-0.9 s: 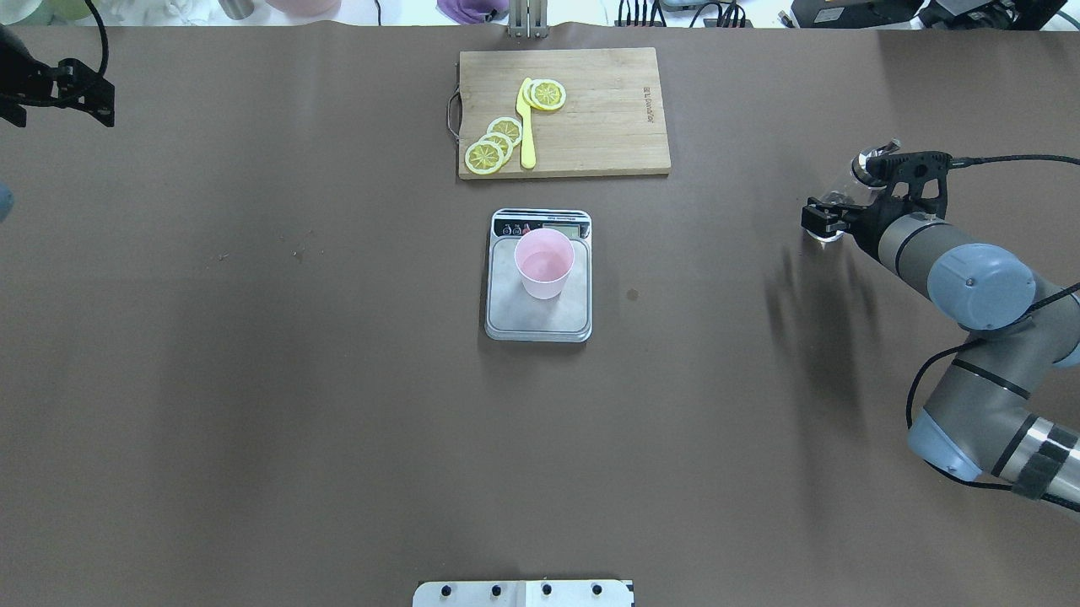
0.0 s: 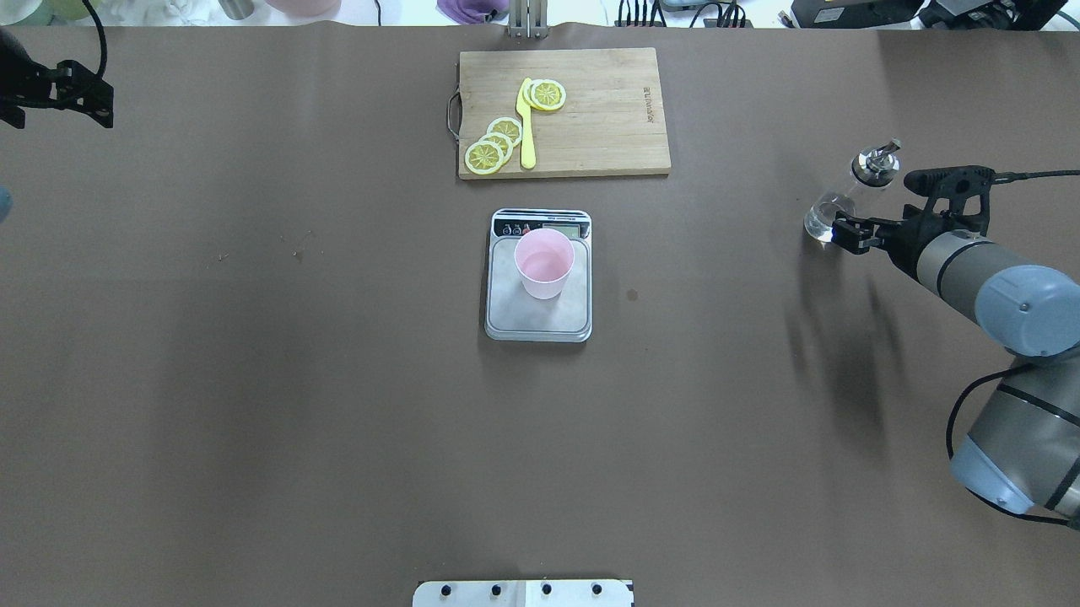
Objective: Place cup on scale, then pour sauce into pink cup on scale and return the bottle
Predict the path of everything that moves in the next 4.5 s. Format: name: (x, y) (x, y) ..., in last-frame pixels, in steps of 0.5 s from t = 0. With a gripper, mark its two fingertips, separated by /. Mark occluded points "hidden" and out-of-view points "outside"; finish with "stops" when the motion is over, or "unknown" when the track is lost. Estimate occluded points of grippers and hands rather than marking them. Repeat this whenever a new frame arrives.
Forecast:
robot's left gripper: (25, 120)/(106, 120) (24, 120)/(106, 121) outside/(81, 127) outside outside outside outside outside outside outside
robot's right gripper: (840, 217)/(902, 211) (873, 248)/(938, 240) (984, 215)/(1046, 210) outside outside outside outside outside outside outside

